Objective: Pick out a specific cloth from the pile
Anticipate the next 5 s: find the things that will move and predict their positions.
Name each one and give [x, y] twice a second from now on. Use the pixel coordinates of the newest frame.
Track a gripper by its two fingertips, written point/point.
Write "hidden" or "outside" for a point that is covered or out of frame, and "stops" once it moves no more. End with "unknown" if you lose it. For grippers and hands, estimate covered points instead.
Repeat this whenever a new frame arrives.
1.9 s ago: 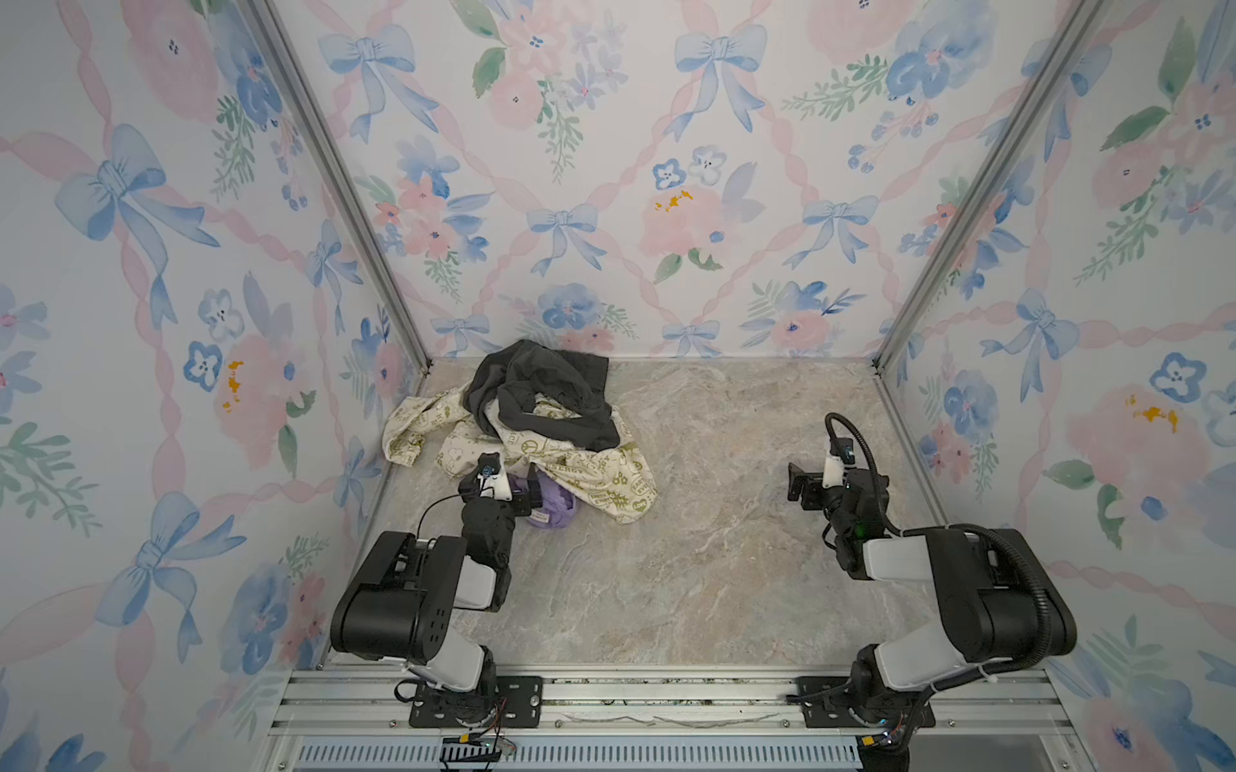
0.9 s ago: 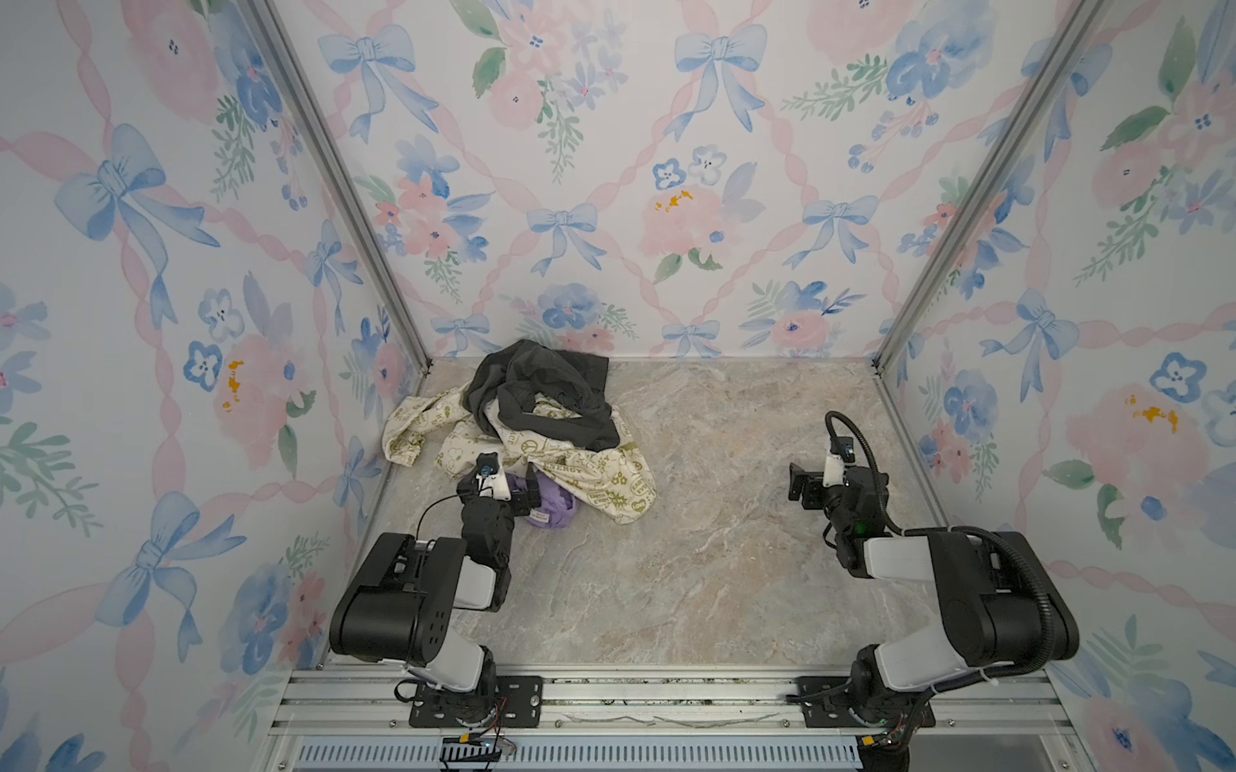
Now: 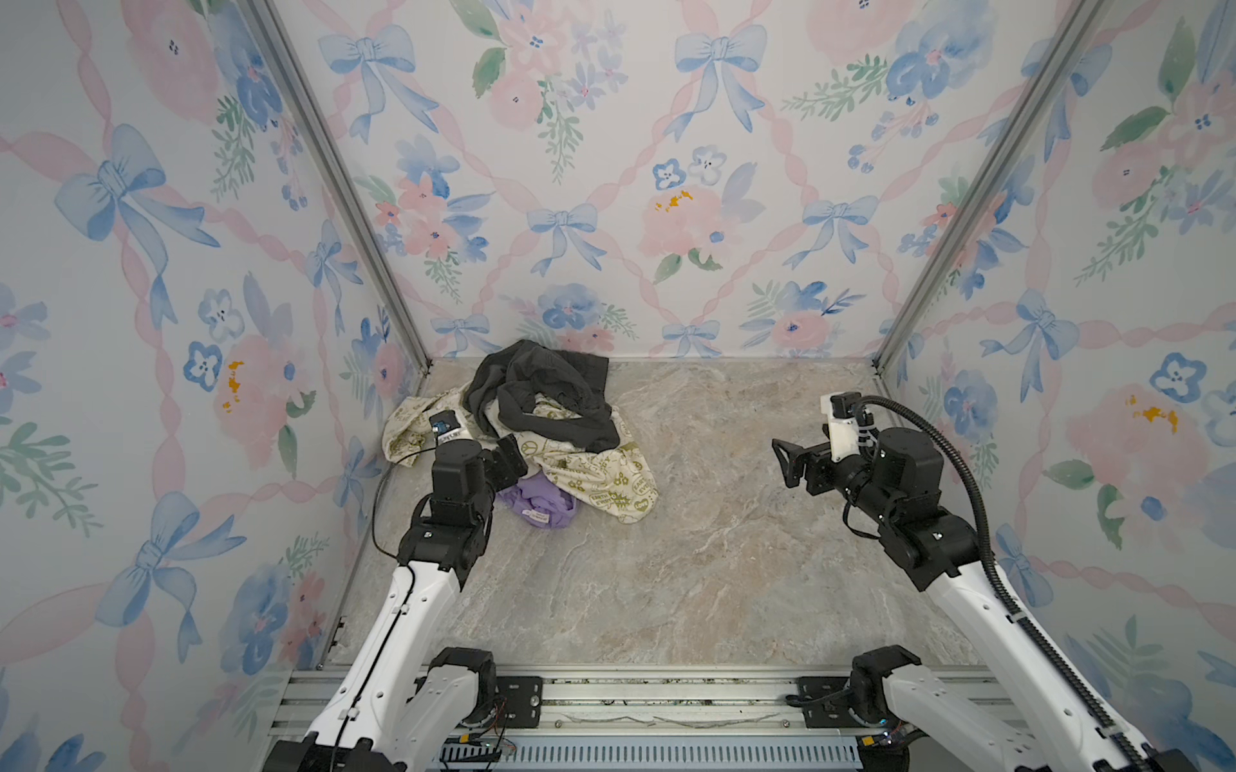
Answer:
purple cloth: [535, 496] [535, 496] [536, 496] [537, 496] [537, 496] [533, 486] [516, 469] [500, 448] [491, 423] [542, 408] [610, 429]
cream patterned cloth with green lining: [527, 450] [527, 450] [527, 450] [527, 450] [527, 450] [523, 446] [514, 434] [530, 436] [534, 446] [524, 466] [514, 478]
robot's left gripper: [472, 456]/[511, 437] [515, 503]/[539, 481] [535, 517]/[552, 500] [549, 503]/[553, 498] [549, 484]/[550, 484] [534, 438]/[534, 438] [518, 379]/[518, 379] [516, 331]/[517, 331] [507, 276]/[507, 275] [540, 198]/[540, 198] [685, 290]/[685, 290]
robot's right gripper: [774, 442]/[821, 428] [733, 491]/[774, 461] [707, 506]/[745, 470] [697, 510]/[735, 473] [694, 503]/[733, 466] [695, 494]/[735, 457] [694, 487]/[735, 452] [690, 479]/[731, 444] [691, 478]/[733, 442] [709, 469]/[755, 433] [765, 441]/[820, 418]

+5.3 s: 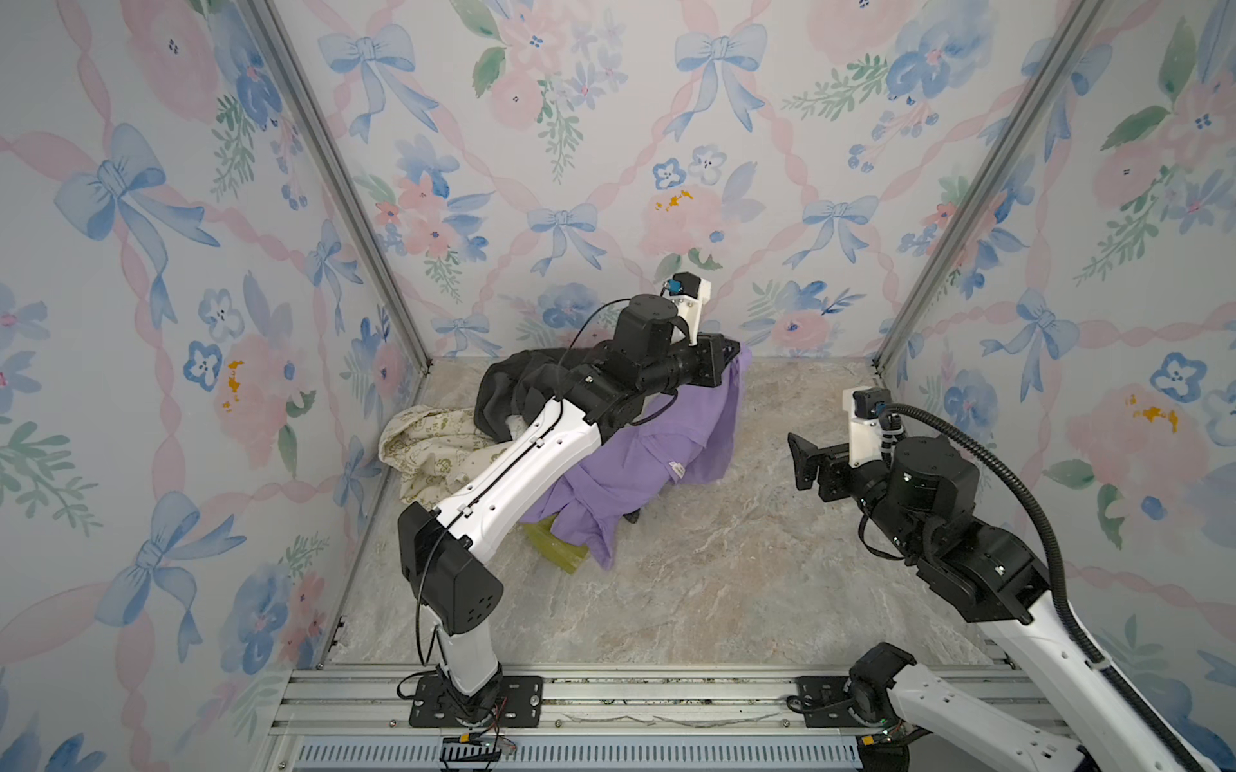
purple cloth: [637, 457] [645, 483] [645, 486] [645, 486] [645, 486] [643, 485] [652, 470] [693, 422] [748, 361] [807, 361] [818, 410]
robot's left gripper: [738, 349]/[738, 349] [699, 380]/[745, 389] [564, 389]/[618, 385] [497, 426]/[547, 406] [497, 433]/[546, 411] [495, 437]/[543, 413] [497, 429]/[542, 403] stops
robot's right gripper: [793, 435]/[851, 423] [811, 436]/[870, 435] [717, 445]/[764, 428] [622, 474]/[661, 453] [605, 489]/[629, 479] [611, 472]/[611, 472] [638, 412]/[638, 412] [698, 350]/[698, 350] [794, 257]/[794, 257] [842, 255]/[842, 255] [865, 418]/[866, 418]

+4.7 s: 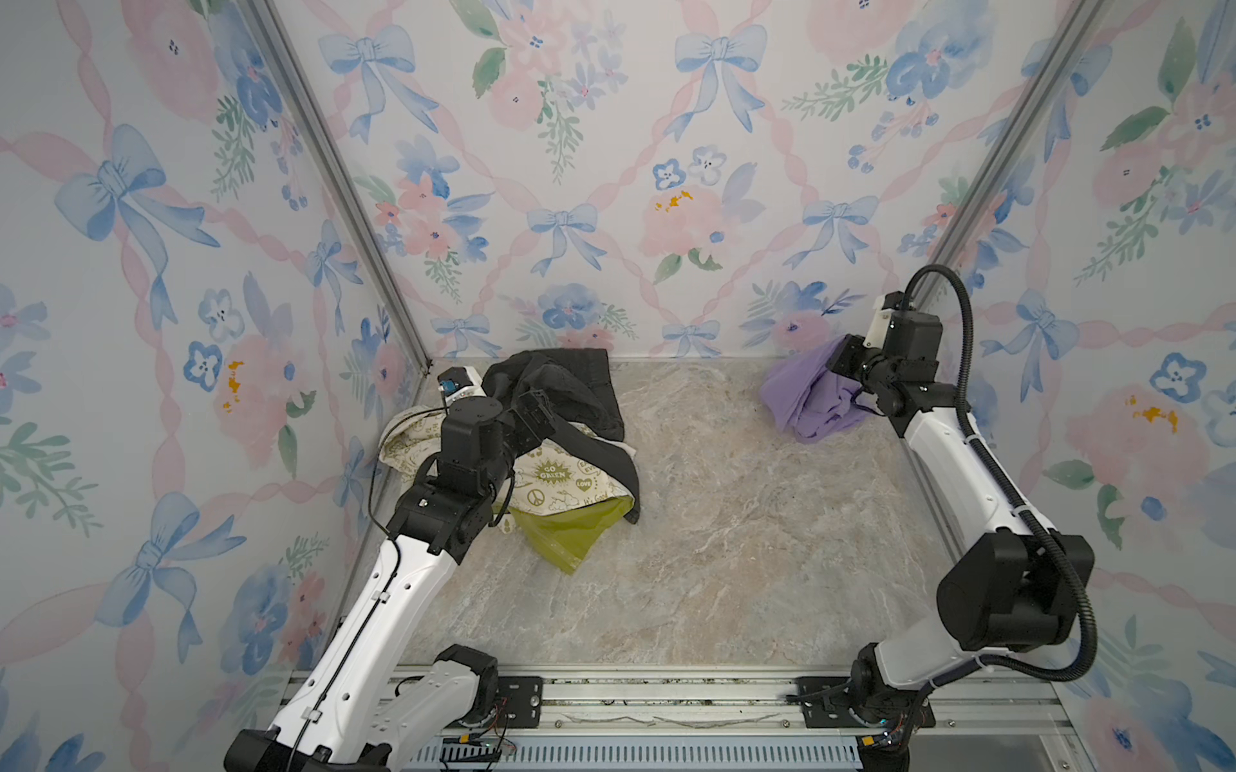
purple cloth: [819, 392] [817, 423] [819, 434] stops
robot's left gripper: [498, 421]/[541, 394] [498, 422]/[542, 395] [501, 426]/[544, 399] [505, 427]/[547, 401] [503, 421]/[548, 400] [506, 421]/[551, 402] [507, 421]/[553, 402] [501, 426]/[548, 410] [478, 464]/[528, 454] [465, 488]/[513, 477] [476, 473]/[523, 466]
robot's right gripper: [842, 344]/[842, 344] [867, 458]/[869, 459] [855, 506]/[893, 531] [846, 430]/[890, 455] [798, 445]/[835, 464] [792, 475]/[830, 494] [810, 431]/[850, 451] [847, 395]/[892, 412] [829, 447]/[878, 456] [809, 475]/[854, 481] [796, 465]/[841, 467]

